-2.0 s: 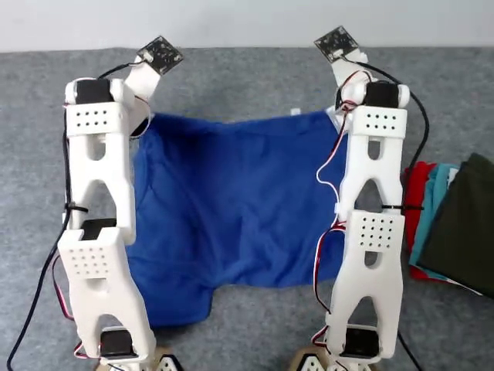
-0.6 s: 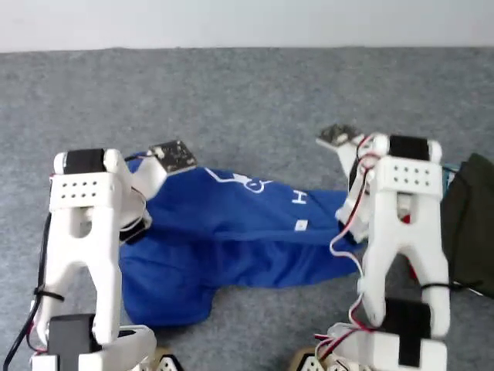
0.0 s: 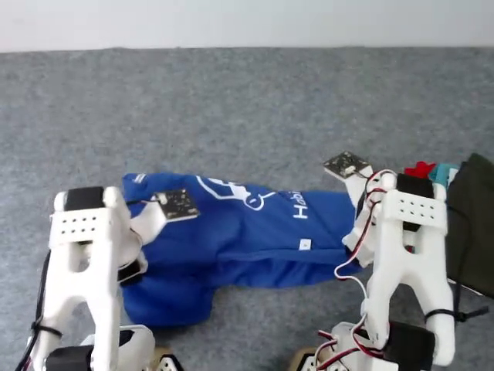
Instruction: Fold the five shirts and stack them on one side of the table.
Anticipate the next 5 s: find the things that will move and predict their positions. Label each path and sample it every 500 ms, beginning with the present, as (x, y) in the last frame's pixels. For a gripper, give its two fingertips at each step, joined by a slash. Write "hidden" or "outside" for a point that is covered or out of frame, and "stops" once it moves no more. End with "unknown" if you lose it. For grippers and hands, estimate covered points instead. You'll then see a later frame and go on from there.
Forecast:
left gripper: (133, 264)/(130, 267) (120, 278)/(117, 281) (117, 275)/(114, 278) (125, 277)/(112, 289) (117, 257)/(99, 272) (119, 234)/(107, 242) (132, 213)/(132, 210) (132, 199)/(142, 187) (116, 193)/(130, 178) (39, 210)/(51, 198) (3, 241)/(14, 229)
right gripper: (355, 250)/(358, 253) (363, 255)/(366, 258) (371, 251)/(374, 254) (366, 249)/(378, 261) (364, 238)/(379, 252) (354, 222)/(371, 232) (340, 207)/(355, 210) (333, 195)/(347, 194) (337, 191)/(350, 189) (269, 217)/(282, 211) (190, 279)/(199, 267)

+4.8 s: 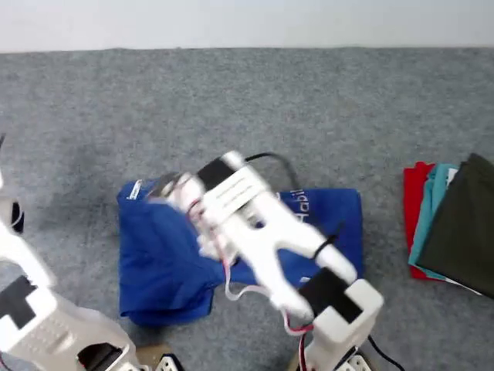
blue printed T-shirt: (231, 243) (231, 243) (231, 243) (232, 243) (233, 242) (241, 234) (245, 231) stops
left gripper: (5, 235)/(17, 223) (0, 251)/(9, 238) outside outside outside outside (0, 255)/(4, 243) (0, 255)/(3, 243) (0, 255)/(3, 243) outside outside
right gripper: (210, 255)/(221, 244) (161, 315)/(166, 301) (155, 328)/(158, 315) (153, 323)/(155, 316) (155, 302)/(156, 297) (164, 256)/(167, 252) (184, 220)/(187, 216) (171, 222)/(174, 218) (177, 211)/(182, 206) (168, 218)/(176, 208) (159, 227)/(168, 215)

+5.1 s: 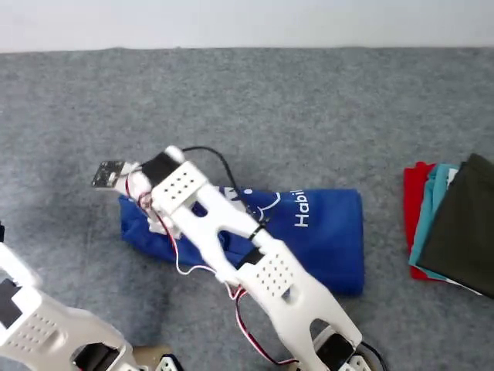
blue printed T-shirt: (246, 231) (246, 231) (246, 231) (246, 231) (248, 231) (266, 230) (263, 232) (237, 230) (219, 230) (213, 228) (213, 228)
left gripper: outside outside outside (19, 220)/(33, 210) (19, 220)/(33, 210) (19, 220)/(33, 210) (19, 220)/(33, 210) (19, 220)/(33, 210) (19, 220)/(33, 210) (19, 220)/(33, 210) (9, 225)/(22, 215)
right gripper: (159, 228)/(168, 216) (214, 204)/(227, 193) (286, 219)/(302, 211) (319, 230)/(338, 228) (334, 234)/(342, 233) (355, 228)/(360, 228) (336, 224)/(341, 223) (265, 222)/(269, 220) (212, 217)/(216, 214) (181, 208)/(190, 201) (200, 209)/(215, 206)

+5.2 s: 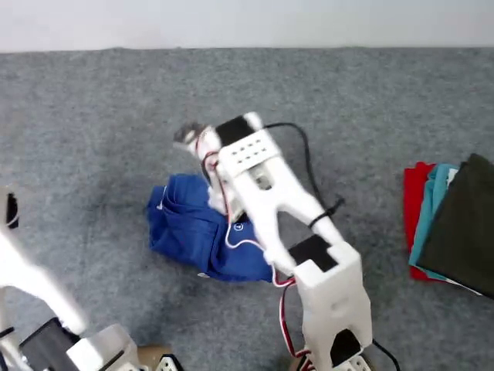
blue printed T-shirt: (213, 228) (213, 229) (211, 231) (210, 233) (210, 233) (210, 233) (210, 233) (210, 233) (210, 232) (241, 230) (269, 222)
right gripper: (221, 212)/(238, 216) (189, 208)/(204, 204) (163, 227)/(176, 221) (168, 232)/(181, 229) (225, 185)/(238, 190) (242, 178)/(255, 186) (243, 189)/(257, 197) (232, 214)/(246, 219) (226, 226)/(239, 230) (260, 213)/(272, 218) (291, 191)/(302, 195)

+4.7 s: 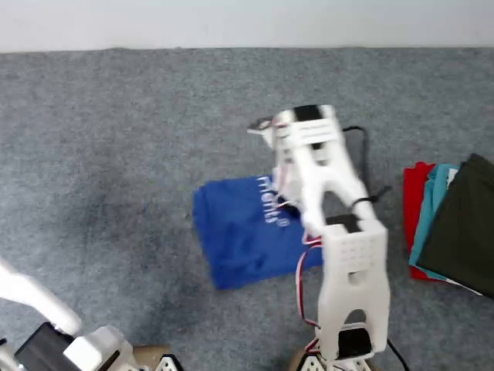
blue printed T-shirt: (261, 228) (275, 218) (286, 210) (286, 211) (286, 211) (286, 211) (292, 208) (322, 200) (363, 195) (441, 203) (467, 211)
right gripper: (283, 205)/(294, 211) (296, 182)/(307, 184) (305, 164)/(317, 164) (293, 166)/(309, 167) (274, 196)/(293, 201) (273, 207)/(289, 216) (290, 216)/(295, 218) (322, 210)/(327, 212) (363, 208)/(368, 210) (431, 222)/(436, 225) (462, 234)/(466, 237)

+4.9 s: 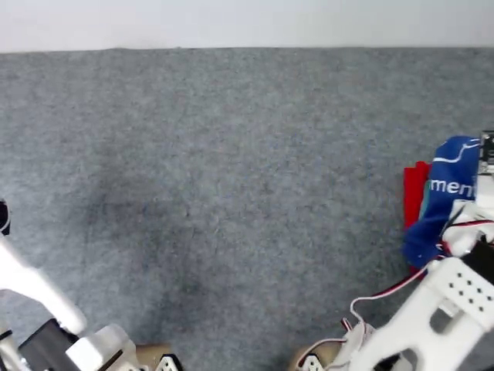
blue printed T-shirt: (465, 209) (471, 220) (475, 227) (475, 232) stops
left gripper: (0, 233)/(5, 224) (0, 233)/(5, 224) (0, 233)/(5, 224) (0, 235)/(7, 225) (0, 236)/(9, 226) (8, 230)/(20, 222) (32, 220)/(47, 214) (81, 206)/(97, 203) (121, 208)/(135, 204) (139, 221)/(149, 216) (144, 232)/(152, 228)
right gripper: (457, 230)/(462, 233) (480, 250)/(482, 253) (485, 249)/(492, 255) (425, 248)/(439, 255) (422, 238)/(437, 245) (450, 250)/(464, 257) (445, 258)/(459, 264) (389, 248)/(402, 247) (347, 249)/(357, 243) (323, 259)/(332, 252) (313, 272)/(321, 268)

